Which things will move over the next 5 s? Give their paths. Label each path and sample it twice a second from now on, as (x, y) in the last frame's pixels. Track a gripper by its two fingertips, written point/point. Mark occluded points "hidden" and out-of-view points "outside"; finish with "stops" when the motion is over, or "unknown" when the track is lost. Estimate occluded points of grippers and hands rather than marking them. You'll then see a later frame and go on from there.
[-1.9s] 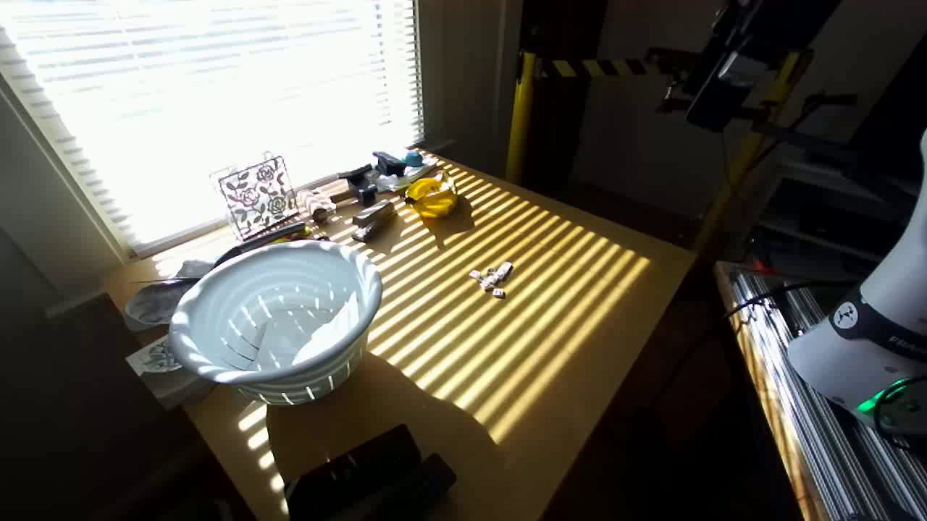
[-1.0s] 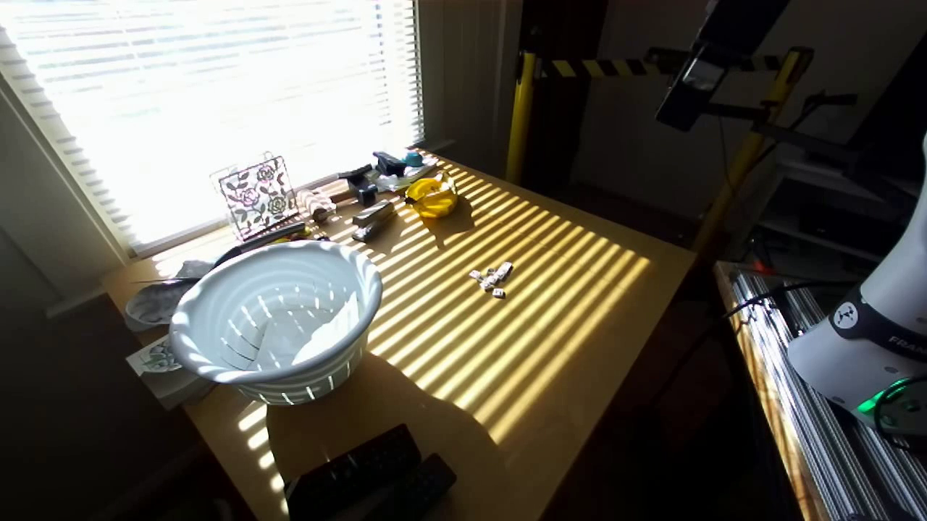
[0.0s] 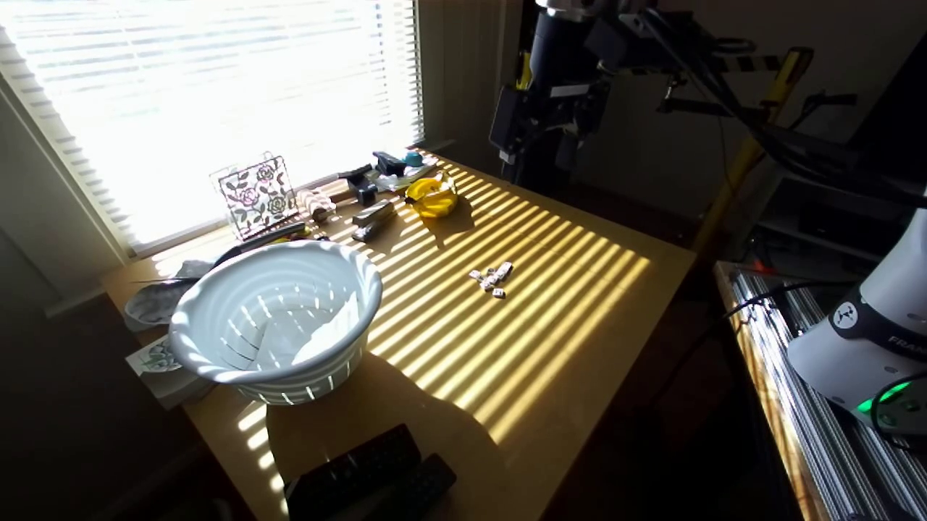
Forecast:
gripper: (559, 163)/(509, 176) (546, 177)/(497, 188) (543, 183)/(494, 194) (524, 208)/(480, 217) (515, 221)/(477, 234) (497, 254)/(475, 269) (487, 271)/(483, 274) (491, 273)/(490, 273) (494, 276)/(494, 276) (489, 278)/(488, 278) (477, 279)/(477, 279)

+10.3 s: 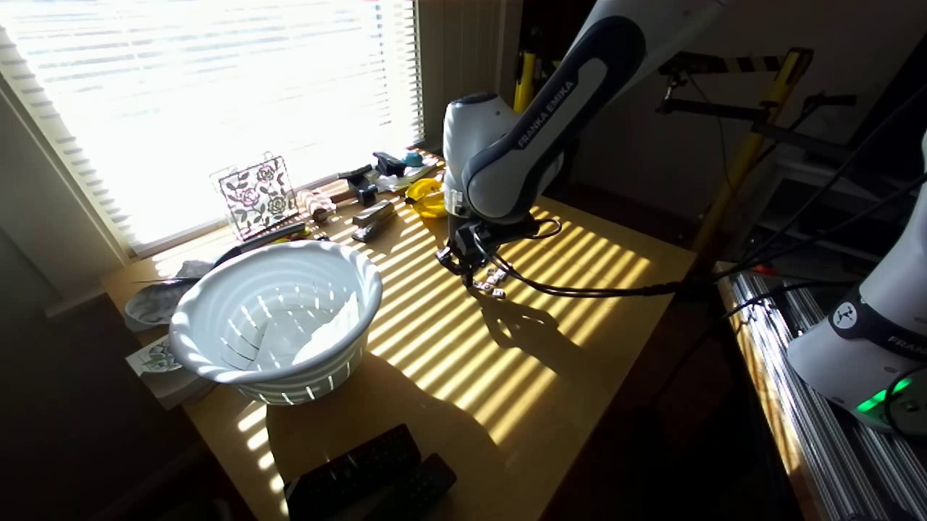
gripper: (468, 284)/(467, 284) (469, 281)/(469, 281) (470, 279)/(470, 279) (469, 280)/(469, 280) (465, 279)/(464, 279) (467, 274)/(466, 274) (473, 266)/(473, 266) (470, 265)/(469, 265) (481, 275)/(480, 275) (480, 282)/(480, 282) (480, 284)/(480, 284)

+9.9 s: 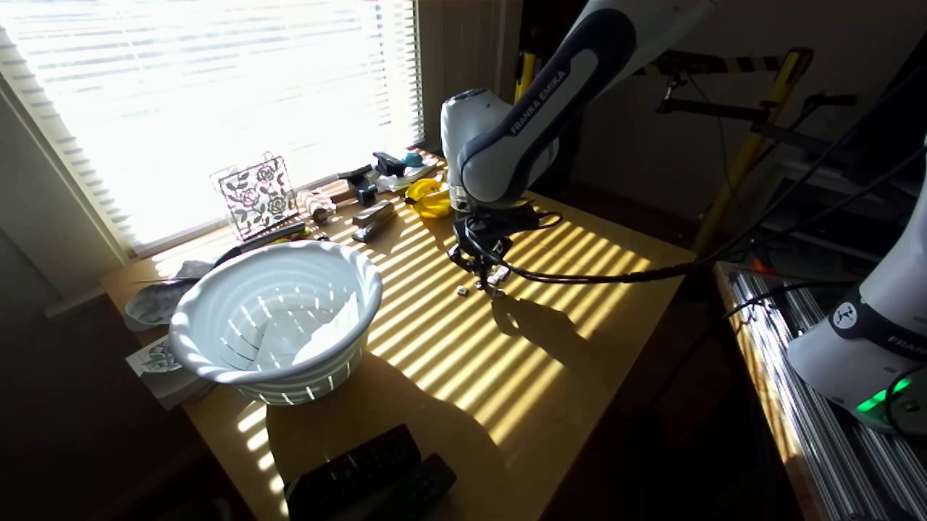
gripper: (484, 283)/(484, 283) (478, 282)/(478, 282) (474, 283)/(474, 283) (471, 284)/(471, 284) (471, 284)/(470, 284) (467, 284)/(467, 284) (459, 273)/(459, 273) (459, 276)/(459, 276) (455, 282)/(454, 282) (457, 279)/(456, 279) (465, 274)/(465, 274)

